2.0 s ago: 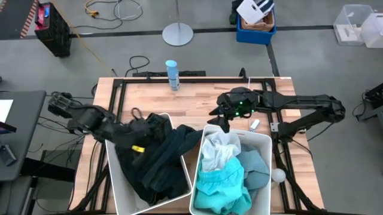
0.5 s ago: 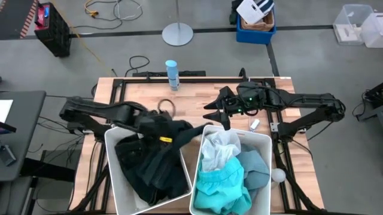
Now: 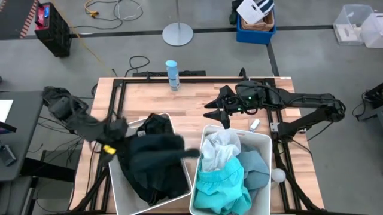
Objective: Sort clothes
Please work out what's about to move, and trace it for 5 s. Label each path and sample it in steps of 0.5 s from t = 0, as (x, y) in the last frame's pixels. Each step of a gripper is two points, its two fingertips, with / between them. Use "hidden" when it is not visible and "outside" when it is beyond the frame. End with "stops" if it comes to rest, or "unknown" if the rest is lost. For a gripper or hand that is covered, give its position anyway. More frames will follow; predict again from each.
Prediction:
dark navy garment: (154, 161) (145, 169) (151, 167) stops
robot's left gripper: (136, 152)/(136, 153) (114, 156)/(115, 158) (128, 148)/(129, 158) (139, 143)/(139, 153) (144, 154)/(146, 160) (156, 159)/(157, 162) (151, 143)/(152, 150) (142, 131)/(142, 132) (133, 121)/(133, 121) (129, 116)/(129, 116) (124, 101)/(124, 101)
robot's right gripper: (203, 116)/(205, 108) (203, 113)/(205, 105) (203, 113)/(205, 105) (203, 114)/(205, 105) (203, 114)/(205, 105) (204, 119)/(204, 110) (204, 123)/(204, 114) (208, 124)/(208, 116) (228, 111)/(228, 111) (237, 105)/(237, 105) (239, 105)/(239, 105)

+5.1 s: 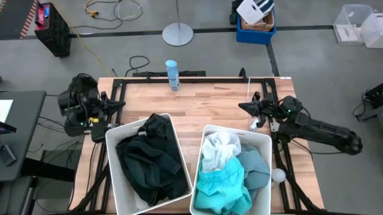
robot's left gripper: (125, 103)/(125, 103) (129, 107)/(129, 107) (130, 109)/(130, 109) (135, 117)/(135, 117) (139, 106)/(139, 106) (167, 98)/(167, 98) (160, 79)/(160, 79) (136, 90)/(136, 90) (129, 94)/(129, 94) (137, 94)/(137, 94) (142, 98)/(142, 98)
robot's right gripper: (238, 105)/(238, 105) (238, 105)/(238, 105) (238, 105)/(238, 105) (236, 106)/(236, 106) (236, 107)/(236, 107) (236, 106)/(236, 106) (236, 106)/(236, 106) (237, 108)/(237, 108) (237, 109)/(237, 109) (237, 111)/(237, 111) (236, 114)/(236, 114)

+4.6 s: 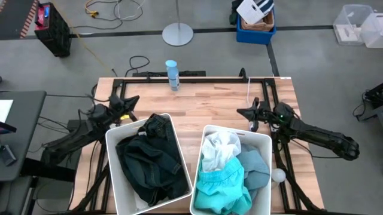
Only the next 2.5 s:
robot's left gripper: (139, 95)/(139, 95) (143, 99)/(143, 99) stops

